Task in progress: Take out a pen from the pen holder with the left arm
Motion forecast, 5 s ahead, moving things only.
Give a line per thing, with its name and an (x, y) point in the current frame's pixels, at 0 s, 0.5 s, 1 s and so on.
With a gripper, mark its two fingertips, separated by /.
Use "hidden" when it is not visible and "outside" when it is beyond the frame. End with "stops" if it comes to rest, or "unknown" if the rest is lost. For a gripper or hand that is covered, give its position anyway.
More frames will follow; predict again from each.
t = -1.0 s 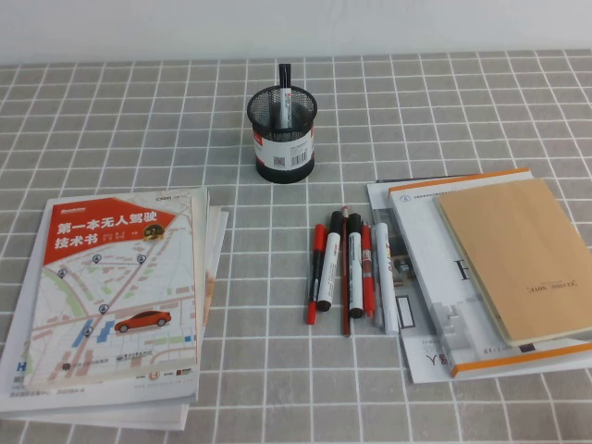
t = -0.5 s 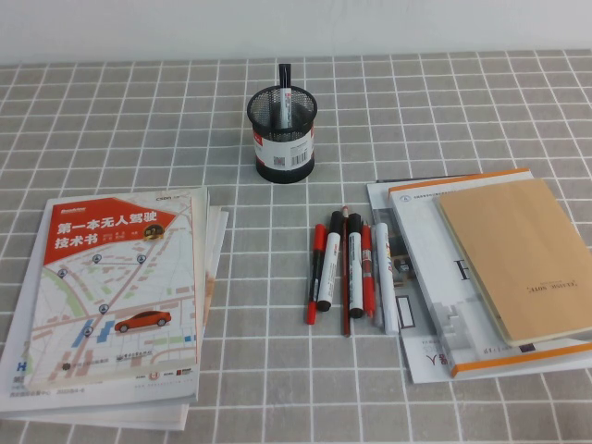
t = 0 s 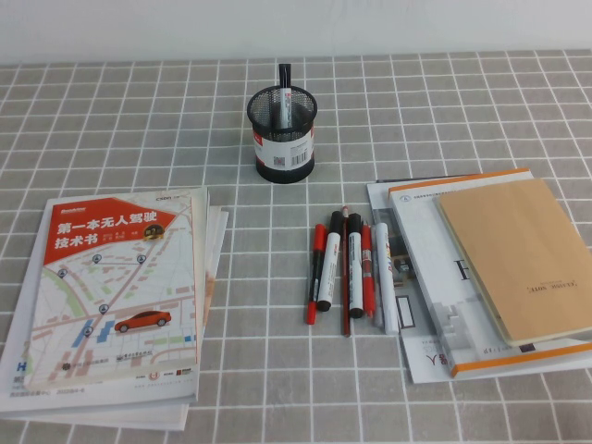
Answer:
white marker with black cap: (286, 115) (286, 115) (286, 115) (286, 115) (286, 115) (286, 115) (286, 115) (286, 115) (290, 103) (287, 63) (267, 54)
black robot gripper: outside outside outside outside (205, 51)/(244, 54) (231, 23)/(267, 21) (262, 58)/(296, 57) (276, 71)/(308, 70) (284, 62)/(297, 62) (285, 16)/(299, 17) outside

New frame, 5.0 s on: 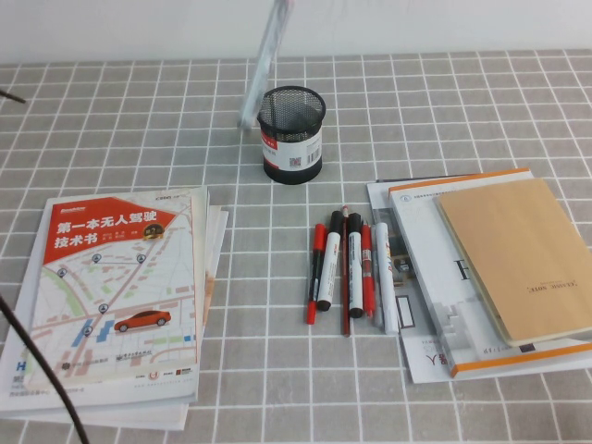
white marker with black cap: (267, 54) (278, 217) (296, 265) (298, 260) (299, 260) (304, 265) stops
black robot gripper: outside (300, 167)/(314, 172) (307, 223)/(320, 227) (301, 219)/(314, 221) (295, 220)/(308, 221) (285, 223)/(311, 219) (279, 201)/(311, 196) outside outside outside outside

